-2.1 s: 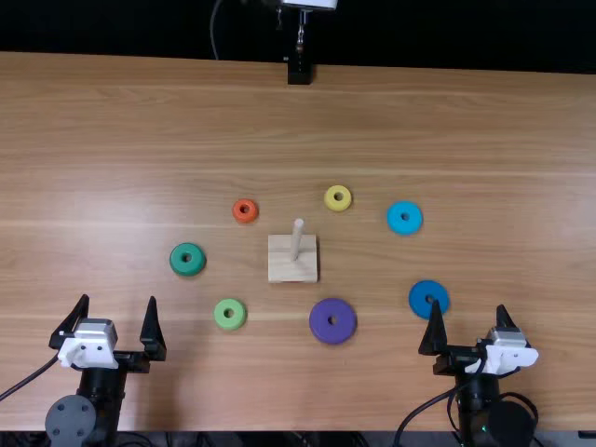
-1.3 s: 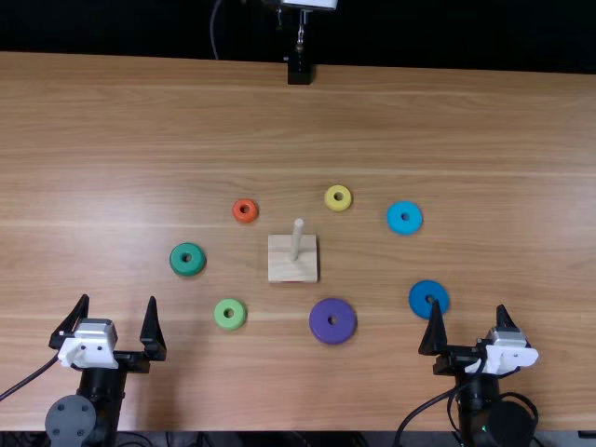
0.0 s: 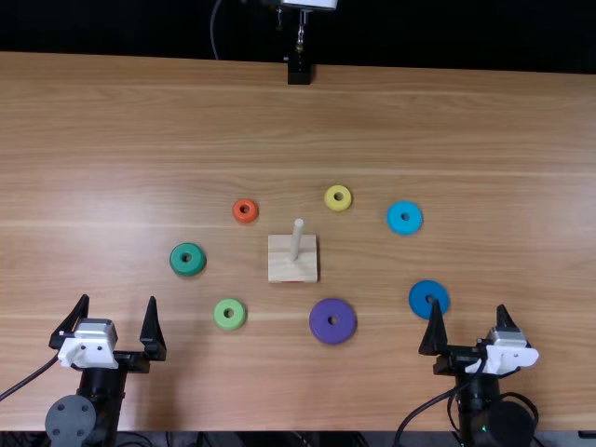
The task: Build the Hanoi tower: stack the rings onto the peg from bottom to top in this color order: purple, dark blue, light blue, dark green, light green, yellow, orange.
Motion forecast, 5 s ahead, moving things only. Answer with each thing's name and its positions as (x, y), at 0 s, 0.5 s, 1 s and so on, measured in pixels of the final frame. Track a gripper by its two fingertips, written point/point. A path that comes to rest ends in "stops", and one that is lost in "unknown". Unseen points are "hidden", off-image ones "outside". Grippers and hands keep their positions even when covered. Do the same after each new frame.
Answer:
robot's right gripper: (437, 300)/(499, 303) (471, 281)/(543, 286) (397, 259)/(463, 248) (359, 239)/(422, 222) (322, 282)/(374, 257) (309, 315)/(357, 288) (299, 326)/(345, 295) (298, 333)/(343, 303) (299, 335)/(343, 305) stops

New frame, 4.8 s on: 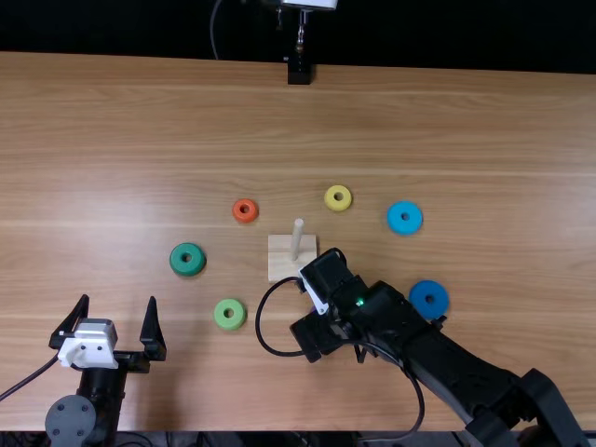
purple ring: hidden (329, 320) (333, 312) (338, 305) (319, 239) (309, 233) (299, 222) (304, 212) stops
robot's right gripper: (300, 338)/(344, 308) (304, 336)/(341, 311) (319, 345)/(358, 318) (311, 312)/(353, 284) (296, 265)/(343, 235) (285, 245)/(334, 215) (273, 236)/(320, 207) (281, 222)/(329, 196) stops

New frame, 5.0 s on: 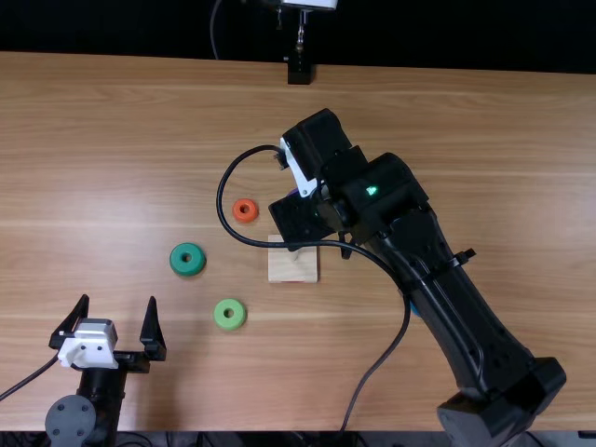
purple ring: (306, 211) (306, 212) (297, 218) (297, 218) (296, 226) (293, 238) (291, 249) stops
robot's right gripper: (281, 222)/(328, 197) (280, 223)/(326, 199) (271, 230)/(317, 203) (271, 230)/(316, 204) (268, 234)/(313, 208) (267, 234)/(316, 205) (245, 194)/(300, 163) (328, 173)/(383, 153) (389, 226)/(443, 213) (410, 273)/(462, 270) (406, 290)/(456, 287)

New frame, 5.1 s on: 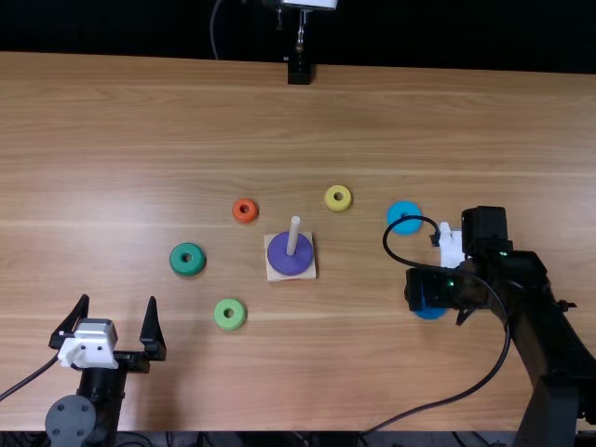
robot's right gripper: (405, 292)/(456, 288) (405, 293)/(456, 289) (405, 290)/(455, 286) (405, 289)/(455, 285) (405, 289)/(455, 285) (405, 289)/(455, 285) (405, 289)/(455, 285) (401, 290)/(451, 284) (400, 293)/(450, 288) (407, 294)/(442, 290) (408, 277)/(446, 272)

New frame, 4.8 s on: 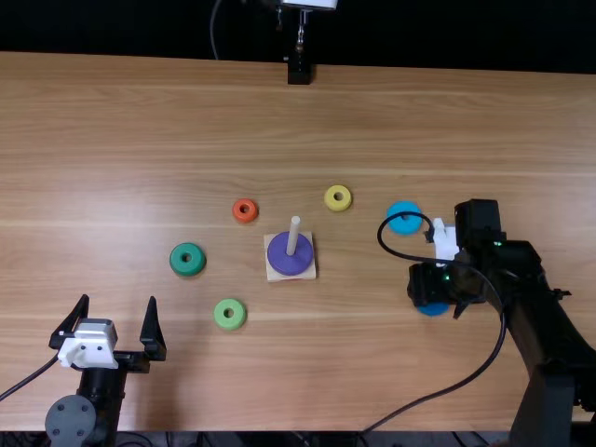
dark blue ring: (432, 296) hidden hidden hidden hidden hidden hidden (295, 235) (291, 250) stops
robot's right gripper: (409, 289)/(445, 286) (390, 262)/(429, 252) (352, 218)/(392, 199) (304, 216)/(341, 192) (280, 218)/(316, 192) (273, 222)/(308, 195) (270, 225)/(305, 199) (267, 227)/(305, 199) (249, 204)/(293, 170) (282, 160)/(330, 134) (350, 197)/(398, 182)

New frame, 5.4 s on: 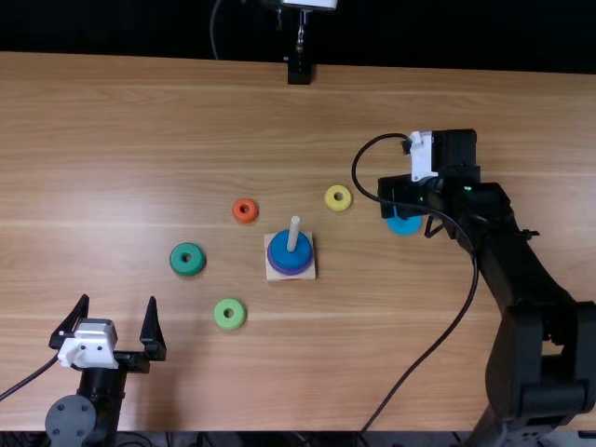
light blue ring: (404, 217) (404, 217) (404, 217) (404, 217) (404, 217) (404, 217) (404, 217) (404, 217) (402, 223) (399, 229) (399, 229)
robot's right gripper: (378, 189)/(428, 179) (380, 211)/(429, 201) (380, 211)/(429, 201) (380, 212)/(429, 202) (379, 219)/(427, 210) (377, 217)/(426, 208) (376, 216)/(424, 207) (385, 215)/(416, 209) (386, 222)/(418, 216) (383, 220)/(398, 216) (370, 221)/(405, 212)

